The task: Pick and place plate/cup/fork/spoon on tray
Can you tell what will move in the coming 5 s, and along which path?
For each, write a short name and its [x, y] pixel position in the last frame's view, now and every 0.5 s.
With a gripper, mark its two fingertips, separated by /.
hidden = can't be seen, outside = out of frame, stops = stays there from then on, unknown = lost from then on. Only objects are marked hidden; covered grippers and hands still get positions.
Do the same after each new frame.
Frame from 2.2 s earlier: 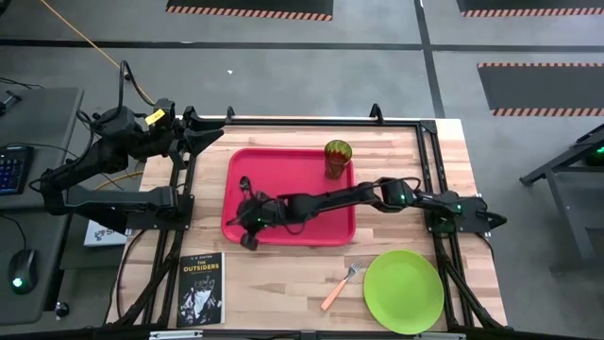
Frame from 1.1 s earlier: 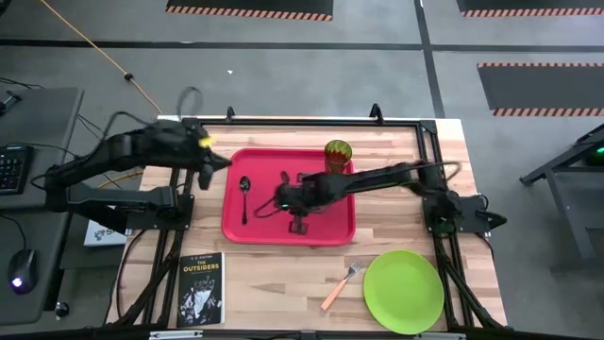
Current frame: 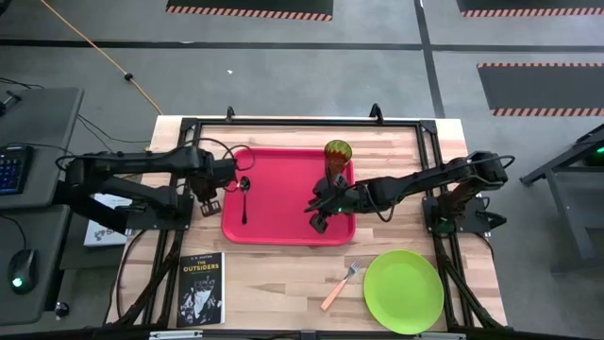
red tray: [289, 196] [289, 196] [289, 196] [289, 196] [290, 196] [294, 197] [301, 197] stops
robot's left gripper: [208, 196]/[208, 196] [212, 199]/[212, 199] [214, 199]/[214, 199] [217, 199]/[217, 199] [219, 200]/[219, 200] [225, 204]/[225, 204] [241, 205]/[241, 205] [241, 184]/[241, 184] [215, 200]/[215, 200] [221, 212]/[221, 212] [224, 213]/[224, 213]
robot's right gripper: [309, 203]/[309, 203] [307, 202]/[307, 202] [303, 200]/[303, 200] [300, 199]/[300, 199] [299, 197]/[299, 197] [302, 202]/[302, 202] [302, 210]/[302, 210] [280, 218]/[280, 218] [262, 221]/[262, 221] stops

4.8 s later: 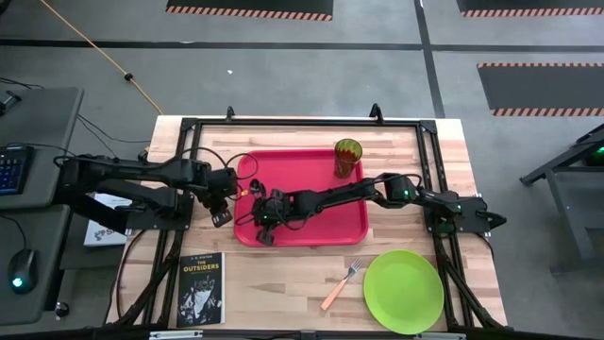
fork with peach handle: [342, 284] [342, 284] [342, 284] [342, 284] [342, 284] [342, 284] [342, 284] [342, 284] [336, 288] [320, 281] [296, 266]
robot's left gripper: [225, 212]/[225, 212] [225, 214]/[225, 214] [229, 215]/[229, 215] [230, 209]/[230, 209] [237, 204]/[237, 204] stops
robot's right gripper: [259, 221]/[259, 221] [258, 221]/[258, 221] [254, 225]/[254, 225] [274, 218]/[274, 218] [342, 242]/[342, 242] [365, 256]/[367, 255] [357, 261]/[365, 255] [355, 263]/[362, 258] [357, 262]/[358, 261] [344, 268]/[344, 268] [319, 248]/[319, 248]

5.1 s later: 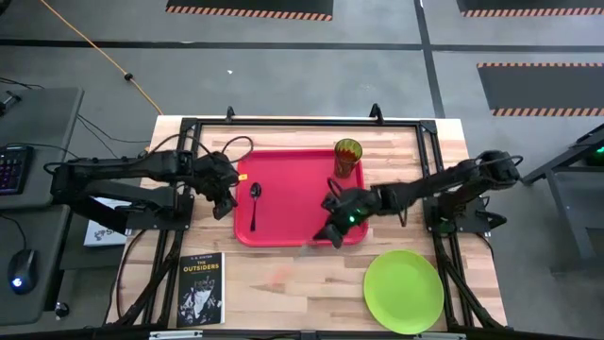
fork with peach handle: [291, 263] [286, 220] [280, 207] [275, 208] stops
robot's left gripper: [236, 205]/[236, 205] [242, 172]/[242, 172] [241, 169]/[241, 169] [241, 168]/[241, 168] [241, 167]/[241, 167] [241, 167]/[241, 167] [241, 167]/[241, 167] [241, 166]/[241, 166] [240, 166]/[240, 166] [219, 175]/[219, 175] [223, 207]/[223, 207]
robot's right gripper: [314, 239]/[314, 239] [298, 187]/[298, 187] [290, 173]/[290, 173] [283, 185]/[283, 185] [282, 179]/[282, 179] [282, 178]/[283, 175] [302, 203]/[302, 203] [293, 182]/[293, 182] [291, 187]/[291, 187] [282, 184]/[282, 184] [282, 185]/[282, 185]

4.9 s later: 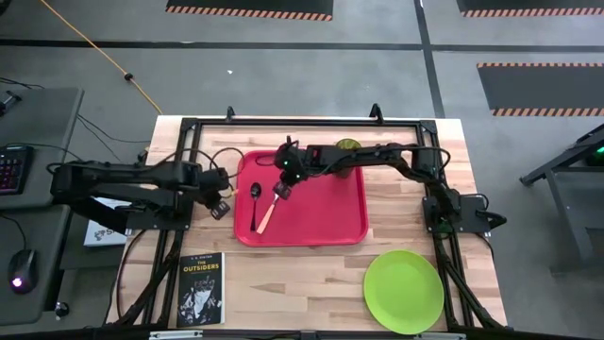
robot's left gripper: [217, 201]/[217, 201] [228, 206]/[228, 206] [230, 204]/[230, 204] [237, 201]/[237, 201] stops
robot's right gripper: [279, 179]/[279, 179] [295, 191]/[295, 191] [291, 190]/[291, 190] [279, 185]/[279, 185] [285, 182]/[285, 182] [280, 178]/[280, 178] [277, 179]/[277, 179] [290, 192]/[290, 192] [373, 242]/[377, 233] [402, 257]/[412, 248] [403, 260]/[408, 248]

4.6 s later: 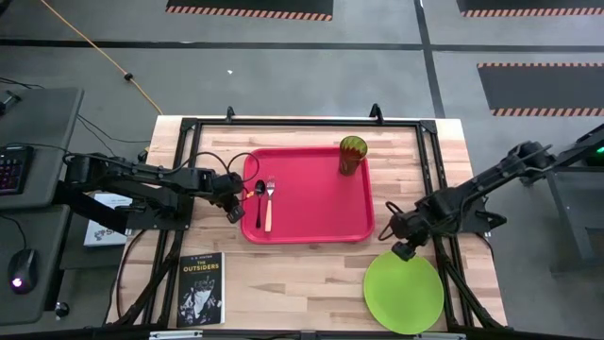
green plate: [404, 292] [404, 292] [403, 292] [398, 295] [393, 298] [384, 301] [360, 287] [327, 248] [313, 208] [310, 200] [310, 200]
robot's right gripper: [402, 258]/[411, 249] [403, 260]/[408, 249] [402, 264]/[407, 252] [406, 258]/[408, 253] [406, 265]/[406, 265] [400, 270]/[400, 270] [385, 269]/[385, 269] [355, 224]/[355, 224] [342, 205]/[342, 205] [339, 207]/[339, 207] [340, 208]/[347, 210]

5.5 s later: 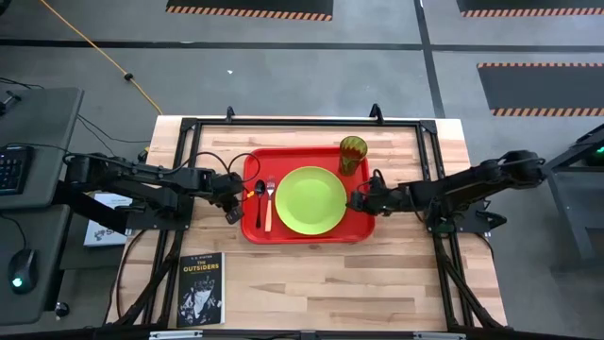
robot's left gripper: [237, 204]/[237, 204] [241, 203]/[241, 203] [246, 172]/[246, 172] [236, 167]/[236, 167] [229, 171]/[229, 171] [230, 180]/[230, 180] [233, 181]/[233, 181] [236, 183]/[236, 183] stops
robot's right gripper: [345, 205]/[354, 207] [349, 195]/[356, 195] [359, 185]/[362, 184] [362, 186]/[362, 186] [362, 194]/[362, 194] [363, 192]/[363, 192] [374, 187]/[374, 187] [411, 182]/[411, 182] [394, 199]/[394, 199] [379, 194]/[379, 194] [375, 197]/[375, 197]

